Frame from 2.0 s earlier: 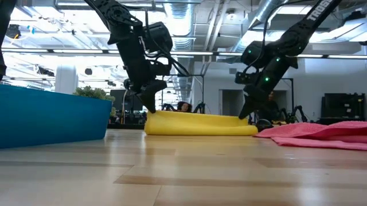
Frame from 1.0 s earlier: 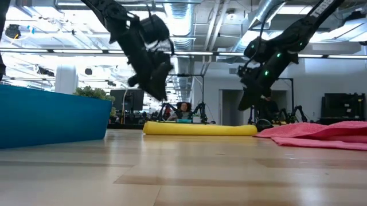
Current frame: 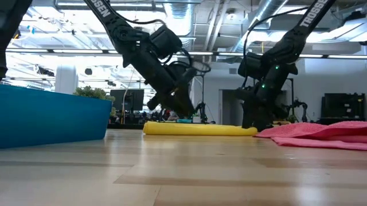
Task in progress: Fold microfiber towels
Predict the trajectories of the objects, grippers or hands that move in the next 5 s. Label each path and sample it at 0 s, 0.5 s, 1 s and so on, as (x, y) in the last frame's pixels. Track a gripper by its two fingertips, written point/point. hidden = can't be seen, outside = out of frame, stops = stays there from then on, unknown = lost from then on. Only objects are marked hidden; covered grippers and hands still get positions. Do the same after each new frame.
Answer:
yellow microfiber towel: (200, 129) (202, 129) (207, 129) (197, 126) (190, 124) (190, 125) (192, 125) (196, 124) stops
robot's left gripper: (189, 115)/(194, 113) (182, 120)/(187, 119) (182, 120)/(187, 118) (186, 107)/(191, 104) (166, 93)/(168, 92) (195, 109)/(195, 109) (198, 128)/(198, 128) (206, 130)/(206, 130) (191, 105)/(191, 105) (200, 117)/(200, 117) (200, 134)/(200, 134)
robot's right gripper: (244, 131)/(253, 135) (246, 135)/(250, 136) (251, 128)/(251, 128) (236, 111)/(237, 111) (229, 106)/(229, 106) (232, 107)/(232, 108) (234, 109)/(235, 109) (229, 106)/(230, 106) (228, 105)/(228, 106) (228, 106)/(229, 106) (230, 107)/(231, 107)

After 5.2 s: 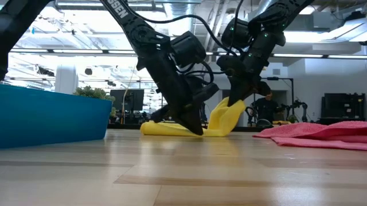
yellow microfiber towel: (199, 124) (197, 124) (194, 123) (197, 118) (191, 118) (187, 121) (182, 120) (180, 119) stops
robot's left gripper: (201, 134)/(201, 134) (171, 100)/(171, 100) (149, 132)/(149, 132) (162, 134)/(162, 134) (166, 131)/(166, 131) (174, 119)/(174, 119) (155, 115)/(155, 115) (158, 131)/(158, 131) (162, 128)/(162, 128) (163, 123)/(163, 123) (165, 110)/(165, 110)
robot's right gripper: (230, 106)/(231, 107) (228, 104)/(229, 104) (225, 102)/(226, 102) (213, 89)/(214, 90) (196, 93)/(197, 93) (188, 100)/(189, 101) (187, 98)/(188, 99) (183, 95)/(184, 96) (176, 88)/(178, 91) (171, 81)/(176, 90) (194, 83)/(198, 88)

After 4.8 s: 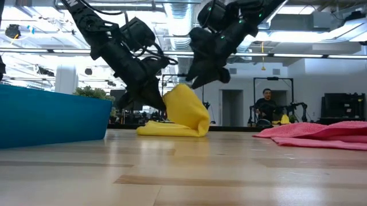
yellow microfiber towel: (179, 117) (178, 119) (178, 120) (178, 119) (178, 119) (177, 117) (175, 117) (172, 119) (170, 121) stops
robot's left gripper: (165, 110)/(165, 110) (163, 111)/(163, 111) (161, 106)/(161, 106) (141, 101)/(141, 101) (148, 122)/(148, 122) (147, 125)/(147, 125) (155, 121)/(155, 121) (159, 112)/(159, 112) (137, 119)/(137, 119) (144, 130)/(144, 130) (143, 111)/(143, 111)
robot's right gripper: (188, 80)/(194, 87) (193, 89)/(198, 92) (189, 92)/(193, 95) (189, 112)/(192, 110) (185, 110)/(186, 109) (186, 96)/(186, 96) (180, 99)/(181, 99) (176, 105)/(177, 105) (169, 113)/(170, 113) (155, 113)/(160, 112) (179, 88)/(186, 89)

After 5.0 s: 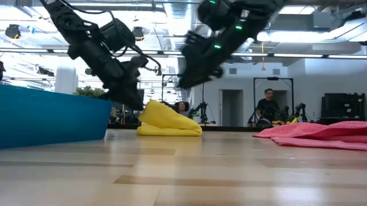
yellow microfiber towel: (168, 122) (168, 122) (167, 125) (157, 125) (157, 125) (158, 126) (158, 126) (158, 126) (159, 126) stops
robot's left gripper: (143, 111)/(143, 111) (166, 75)/(166, 75) (160, 115)/(160, 115) (140, 130)/(140, 130) (151, 95)/(151, 95) (162, 116)/(162, 116) (153, 131)/(153, 131) (157, 124)/(157, 124) (163, 115)/(163, 115) (155, 125)/(155, 125) (144, 97)/(148, 96)
robot's right gripper: (179, 88)/(186, 89) (186, 106)/(191, 108) (185, 117)/(189, 118) (185, 114)/(191, 119) (184, 113)/(195, 123) (185, 112)/(194, 123) (181, 93)/(188, 104) (179, 122)/(179, 122) (178, 123)/(179, 124) (183, 126)/(183, 127) (201, 92)/(202, 93)

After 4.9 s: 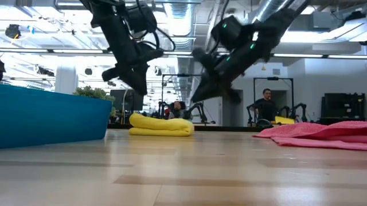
yellow microfiber towel: (161, 125) (165, 126) (170, 126) (183, 126) (191, 107) (148, 65) (94, 38) (85, 15) (40, 18) (4, 28) (4, 42)
robot's left gripper: (145, 95)/(146, 95) (131, 122)/(149, 118) (145, 138)/(162, 133) (170, 129)/(171, 128) (184, 103)/(184, 102) (146, 53)/(147, 53) (85, 26)/(85, 26) outside outside outside outside
robot's right gripper: (193, 100)/(194, 101) (234, 63)/(235, 64) (247, 63)/(248, 64) (250, 65)/(251, 66) (260, 62)/(261, 63) (261, 56)/(262, 56) stops

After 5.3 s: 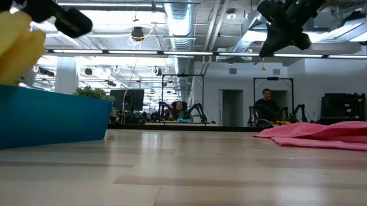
yellow microfiber towel: (10, 54) (16, 63) (21, 73) (23, 84) hidden hidden hidden hidden hidden hidden hidden
robot's left gripper: outside (14, 54)/(8, 52) (38, 63)/(10, 53) (58, 72)/(23, 59) (97, 64)/(86, 50) (212, 61)/(217, 46) (262, 72)/(268, 50) outside outside outside outside
robot's right gripper: (261, 56)/(262, 57) (263, 57)/(264, 58) (263, 58)/(264, 59) (263, 58)/(264, 59) (274, 64)/(275, 65) (316, 70)/(318, 71) (354, 59)/(356, 61) (329, 29)/(330, 32) (296, 32)/(297, 35) (290, 42)/(290, 45) (307, 70)/(310, 72)

